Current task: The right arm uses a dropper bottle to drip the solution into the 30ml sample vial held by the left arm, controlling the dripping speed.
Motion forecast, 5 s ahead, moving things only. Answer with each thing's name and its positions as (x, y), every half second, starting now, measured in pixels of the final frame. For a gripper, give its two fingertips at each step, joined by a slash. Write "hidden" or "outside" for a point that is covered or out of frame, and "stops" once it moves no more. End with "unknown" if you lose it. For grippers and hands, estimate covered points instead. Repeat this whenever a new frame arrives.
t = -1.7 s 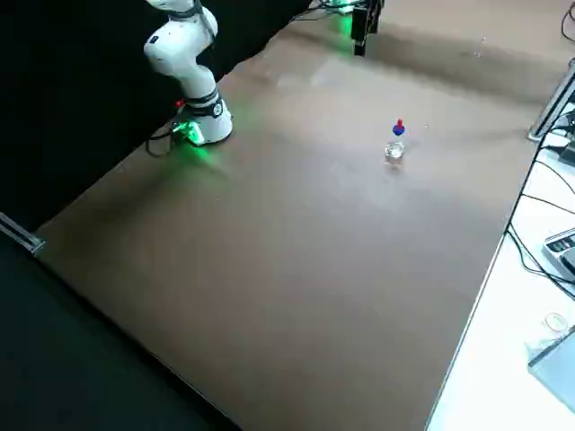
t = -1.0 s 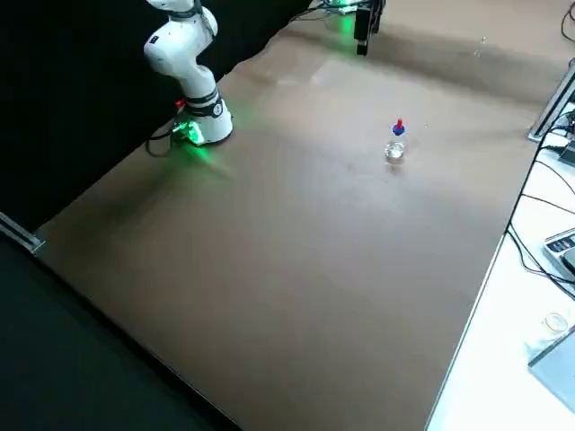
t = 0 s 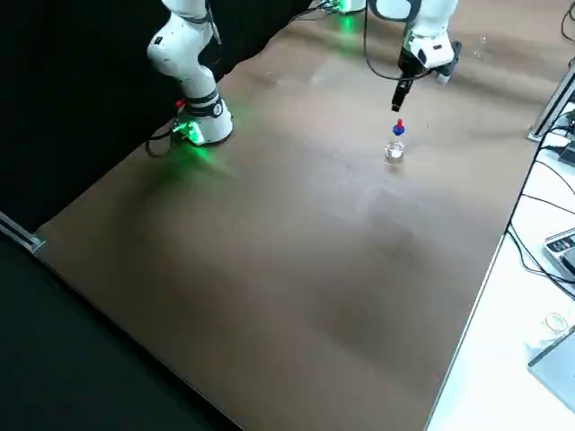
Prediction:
robot's left gripper: outside outside outside/(521, 3) (488, 15)/(509, 21) (478, 28)/(497, 35) (473, 35)/(492, 42) (470, 42)/(489, 49) (470, 43)/(488, 50) (470, 45)/(486, 51) stops
robot's right gripper: (400, 107)/(408, 88) (406, 119)/(412, 104) (402, 124)/(407, 113) (401, 125)/(405, 116) (402, 124)/(404, 119) (402, 123)/(403, 120) (403, 121)/(403, 120) (403, 121)/(404, 120) (403, 122)/(405, 118) (403, 122)/(405, 118) (408, 118)/(409, 115)

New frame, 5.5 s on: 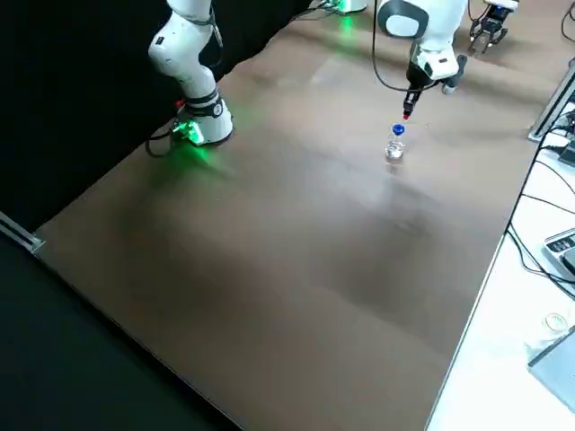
dropper with red bulb: (404, 121) (405, 113) (407, 106) (408, 100) (410, 93) (413, 87) (415, 80) (418, 69) (422, 58) (425, 49) (429, 44)
small clear glass vial: (480, 48) (479, 48) (479, 48) (481, 44) (483, 40) (473, 44) (464, 48) (455, 52) (447, 55) (440, 58) (437, 60)
robot's left gripper: (470, 48)/(483, 53) (471, 49)/(481, 53) (474, 50)/(481, 52) (474, 50)/(481, 52) (476, 46)/(482, 49) (468, 48)/(475, 51) (457, 53)/(464, 56) (448, 60)/(456, 62) (439, 62)/(447, 64) (435, 63)/(443, 65) (428, 68)/(437, 69)
robot's right gripper: (411, 112)/(412, 109) (410, 102)/(412, 99) (411, 97)/(413, 94) (412, 90)/(413, 87) (413, 85)/(415, 82) (415, 81)/(417, 77) (418, 72)/(420, 68) (420, 63)/(422, 59) (422, 55)/(424, 51) (426, 42)/(429, 37) (434, 34)/(436, 29)

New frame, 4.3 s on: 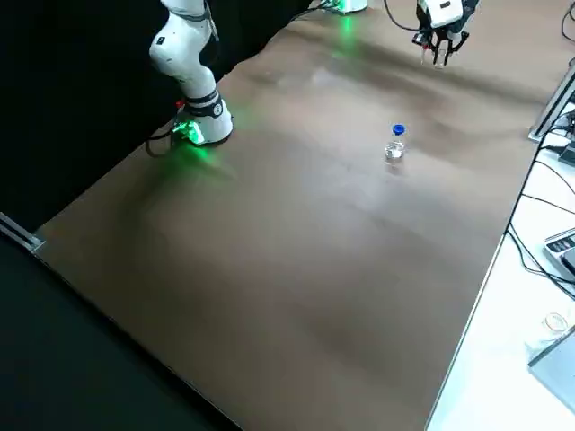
dropper with red bulb: (424, 50) (427, 46) (431, 41) (434, 37) (434, 40) (433, 44) (433, 47) stops
robot's right gripper: (425, 44)/(427, 40) (432, 36)/(434, 31) (434, 31)/(437, 26) (434, 32)/(437, 27) (434, 35)/(436, 31) (435, 36)/(437, 31) (434, 38)/(437, 34) (433, 40)/(436, 35) stops

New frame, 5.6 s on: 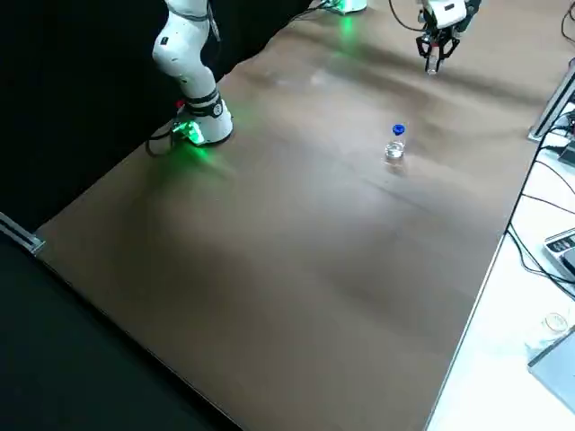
dropper with red bulb: (433, 52) (437, 52) (439, 54) (430, 71) (420, 89) (413, 99) (408, 107) (405, 111) (406, 112) (406, 114) (405, 117)
small clear glass vial: (433, 64) (438, 63) (445, 62) (461, 59) (476, 56) (488, 50) (497, 45) (496, 47) (488, 56) (483, 61) (483, 62)
robot's left gripper: (427, 69)/(436, 70) (428, 69)/(436, 70) (439, 67)/(448, 68) (458, 63)/(466, 64) (470, 62)/(478, 64) (477, 60)/(485, 62) (490, 52)/(497, 53) (491, 53)/(498, 55) (479, 60)/(487, 62) (474, 65)/(481, 67) (472, 64)/(483, 68)
robot's right gripper: (434, 41)/(435, 40) (437, 42)/(438, 40) (442, 44)/(442, 43) (431, 67)/(431, 66) (423, 81)/(423, 80) (418, 90)/(419, 89) (411, 99)/(412, 98) (410, 100)/(411, 99) (410, 101)/(410, 100) stops

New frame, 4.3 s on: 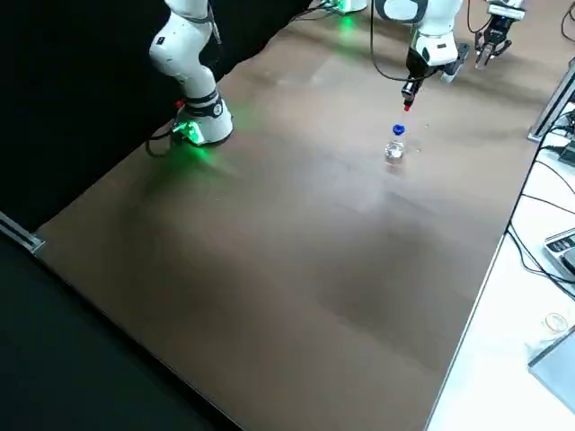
dropper with red bulb: (406, 112) (405, 115) (404, 119) (403, 122) (400, 127) (397, 131) stops
robot's left gripper: (478, 61)/(485, 64) (474, 66)/(481, 68) (470, 61)/(489, 67) (478, 54)/(500, 60) (493, 27)/(515, 32) outside outside outside outside outside outside
robot's right gripper: (410, 101)/(411, 101) (411, 104)/(411, 103) (409, 107)/(410, 106) (409, 111)/(410, 110) (406, 115)/(413, 104) (412, 110)/(423, 94) (392, 86)/(403, 66) (351, 37)/(366, 17) (344, 39)/(361, 18) (347, 41)/(363, 19) (347, 44)/(363, 23)

